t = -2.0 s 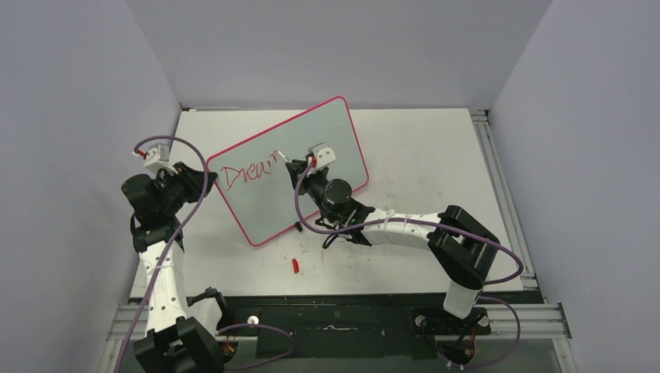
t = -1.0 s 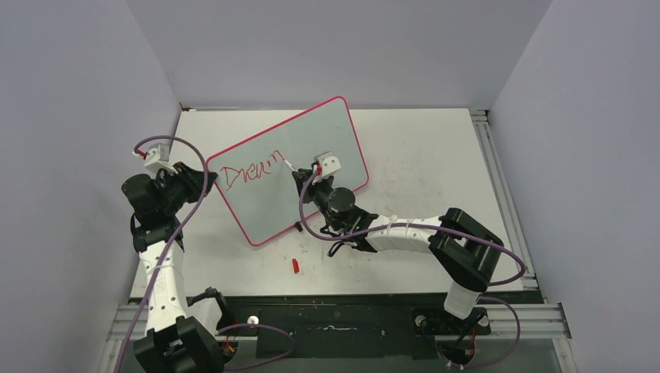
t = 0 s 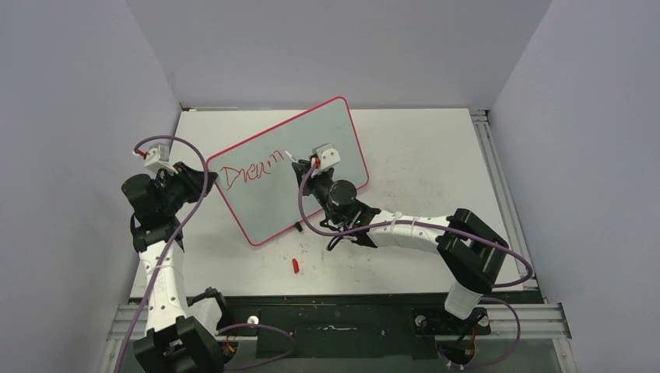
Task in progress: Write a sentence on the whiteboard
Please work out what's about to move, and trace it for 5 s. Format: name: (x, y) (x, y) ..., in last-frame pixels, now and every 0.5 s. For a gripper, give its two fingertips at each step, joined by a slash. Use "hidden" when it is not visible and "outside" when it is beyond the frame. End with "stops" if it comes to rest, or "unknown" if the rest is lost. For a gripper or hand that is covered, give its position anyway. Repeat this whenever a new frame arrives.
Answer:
white marker pen: (294, 162) (294, 161) (293, 160) (293, 160) (296, 166) (299, 168) (301, 166) (303, 164) (305, 163) (307, 161) (309, 158)
robot's right gripper: (296, 161)/(299, 159) (297, 159)/(301, 157) (296, 158)/(300, 156) (295, 162)/(299, 160) (297, 167)/(301, 165) (301, 168)/(305, 166) (297, 175)/(301, 173) (299, 171)/(303, 169) (308, 163)/(312, 161) (309, 161)/(313, 159) (310, 157)/(314, 155)

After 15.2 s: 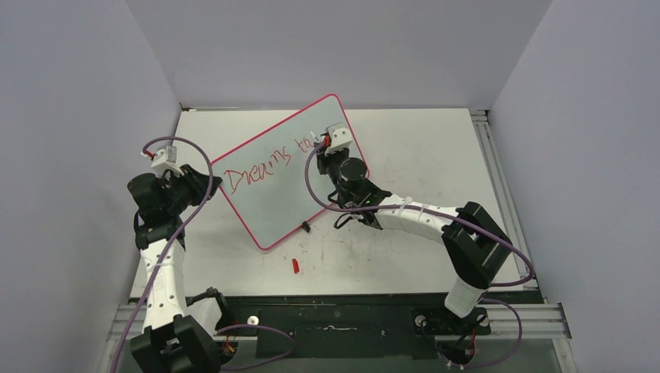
white marker pen: (316, 142) (316, 141) (319, 147) (323, 153) (322, 148) (321, 145) (322, 145) (321, 147) (320, 150) (321, 151) (326, 152)
robot's right gripper: (318, 142)/(322, 140) (317, 141)/(321, 140) (320, 147)/(324, 146) (324, 154)/(328, 152) (323, 146)/(327, 145) (323, 143)/(327, 142) (324, 143)/(328, 142) (323, 147)/(327, 145) (320, 149)/(324, 148) (323, 151)/(327, 149) (328, 153)/(332, 151)

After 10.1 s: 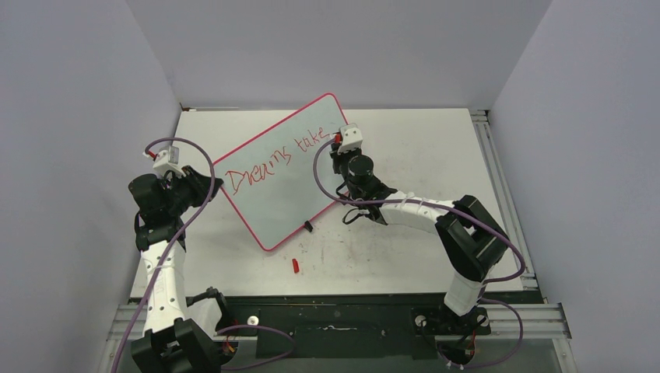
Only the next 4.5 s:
white marker pen: (332, 145) (326, 155) (319, 165) (297, 198) (289, 209) (286, 203) (284, 200) (283, 201) (283, 205) (283, 207)
robot's right gripper: (335, 144)/(339, 143) (341, 141)/(345, 139) (344, 139)/(348, 137) (296, 202)/(299, 199) (290, 211)/(293, 208) (287, 202)/(290, 199) (286, 200)/(289, 198) (283, 198)/(286, 196) (283, 200)/(286, 197) (286, 211)/(289, 208)

